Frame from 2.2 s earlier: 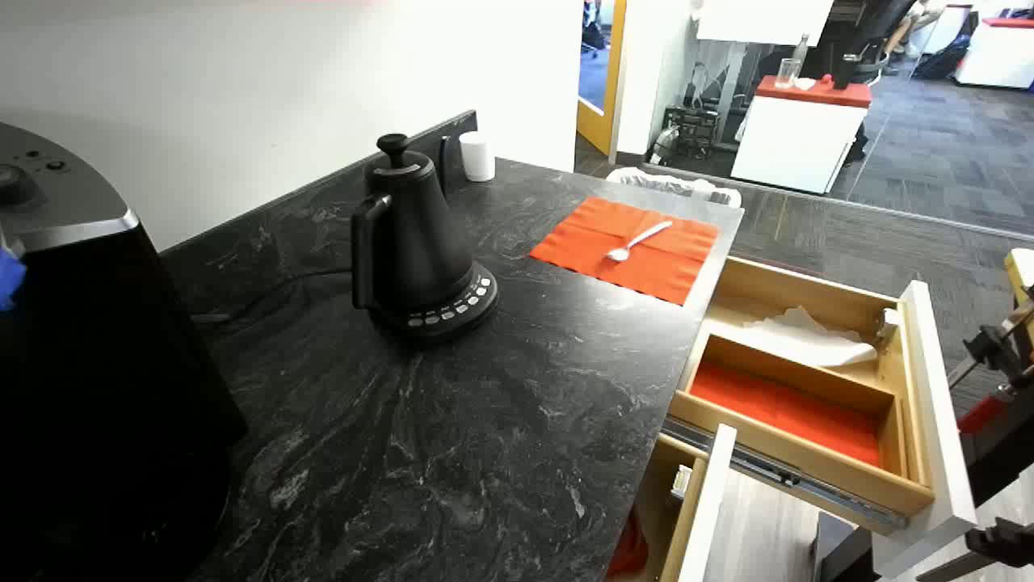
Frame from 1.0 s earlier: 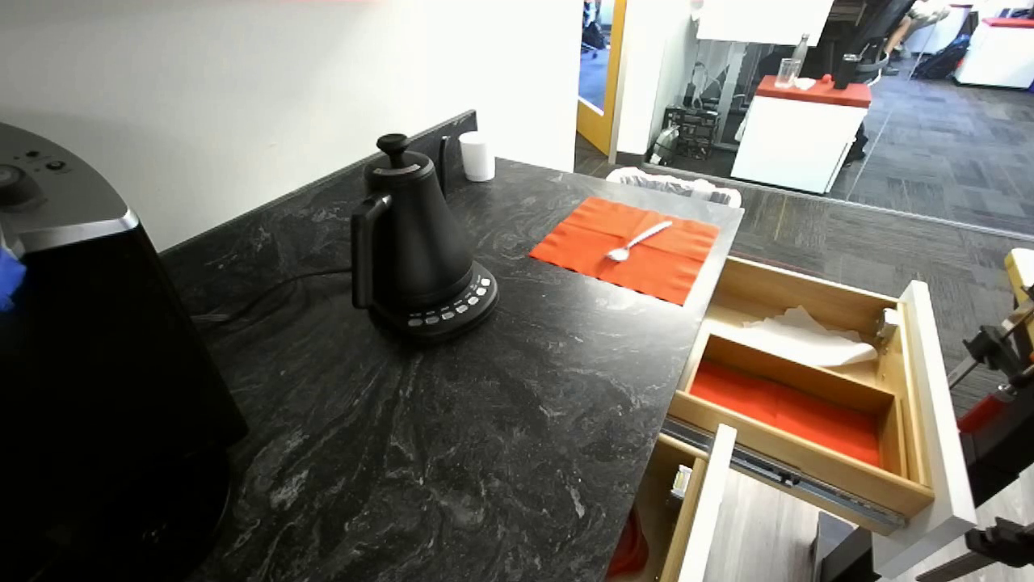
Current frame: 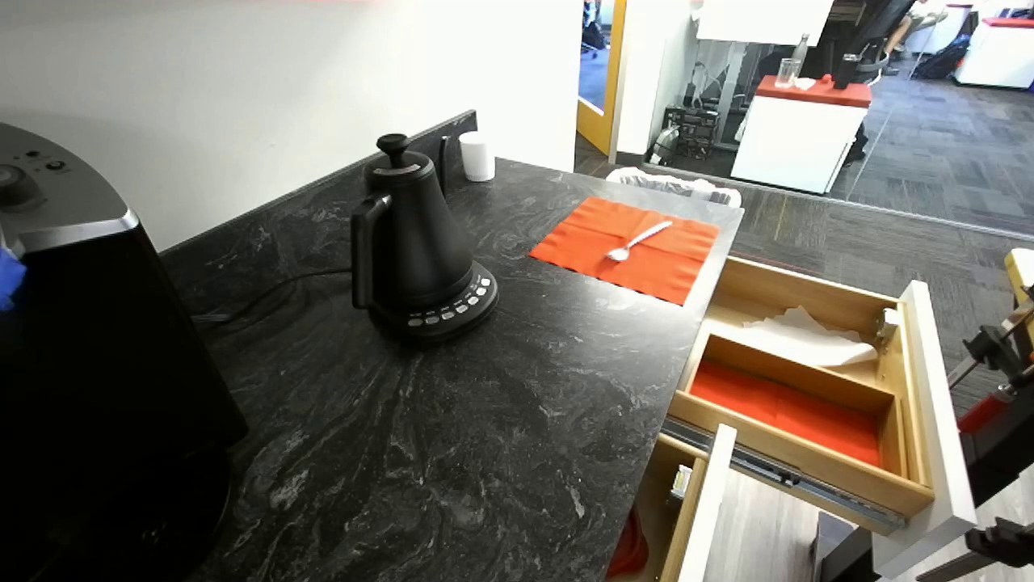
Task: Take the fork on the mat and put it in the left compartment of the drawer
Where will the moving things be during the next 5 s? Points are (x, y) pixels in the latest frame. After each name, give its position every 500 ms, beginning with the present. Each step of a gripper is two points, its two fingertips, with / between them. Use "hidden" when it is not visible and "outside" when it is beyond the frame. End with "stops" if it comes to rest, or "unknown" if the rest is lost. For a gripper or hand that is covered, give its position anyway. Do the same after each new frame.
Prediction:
gripper: outside outside outside outside outside (1002, 4)/outside outside outside (769, 8)/outside (751, 100)/(678, 71) (749, 110)/(676, 81)

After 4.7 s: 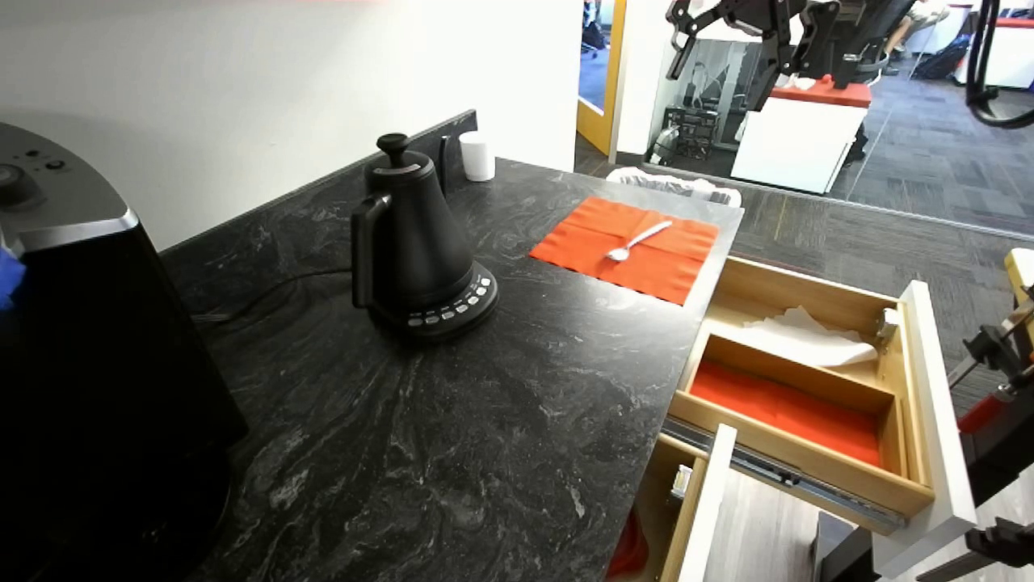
gripper: (749, 110)/(676, 82) (748, 116)/(676, 88) (694, 163)/(634, 139) (658, 177)/(613, 152) (653, 202)/(617, 178) (656, 218)/(623, 196) (657, 226)/(625, 204) (659, 229)/(626, 207) (662, 244)/(630, 223) stops

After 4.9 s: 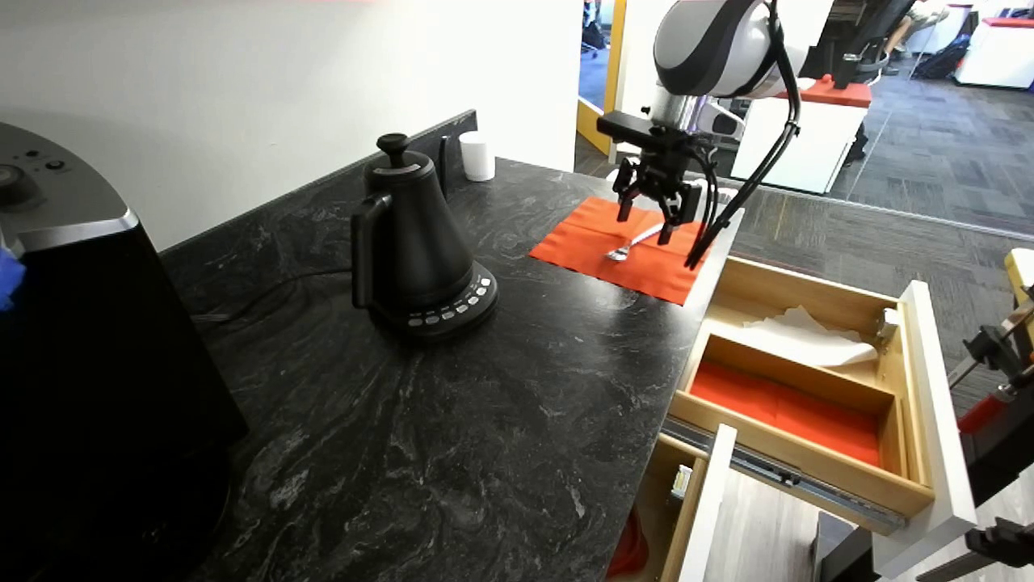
silver fork: (638, 243) (638, 243) (638, 243) (630, 219) (622, 196) (614, 175) (610, 187) (606, 198) (609, 237) (625, 253) (626, 250)
gripper: (662, 244)/(625, 223) (661, 246)/(626, 227) (649, 246)/(633, 237) (643, 243)/(640, 241) (630, 208)/(627, 206) (628, 178)/(626, 176) (644, 185)/(642, 182) (613, 203)/(613, 200) (608, 241)/(610, 238) (630, 259)/(632, 255) (629, 253)/(631, 250)

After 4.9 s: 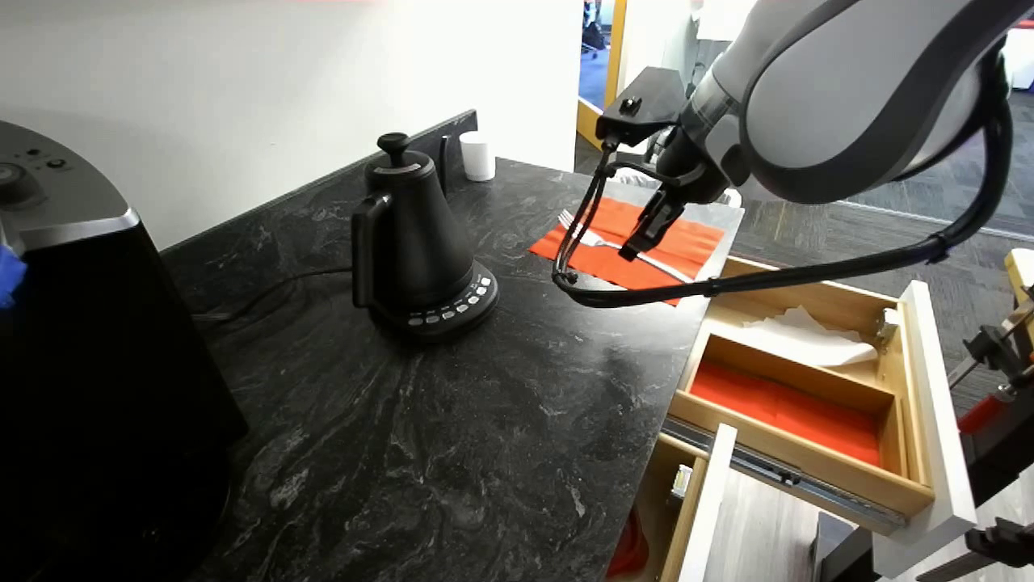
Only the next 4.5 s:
silver fork: (624, 251) (641, 245) (658, 240) (672, 250) (737, 285) (804, 327) (819, 340) (817, 344) (795, 378) (773, 412)
gripper: (627, 255)/(629, 252) (655, 247)/(657, 243) (662, 244)/(664, 241) (662, 247)/(664, 243) (735, 282)/(737, 278) (809, 344)/(810, 339) (820, 345)/(821, 340) (818, 335)/(820, 331) (810, 340)/(815, 330) (810, 360)/(826, 323)

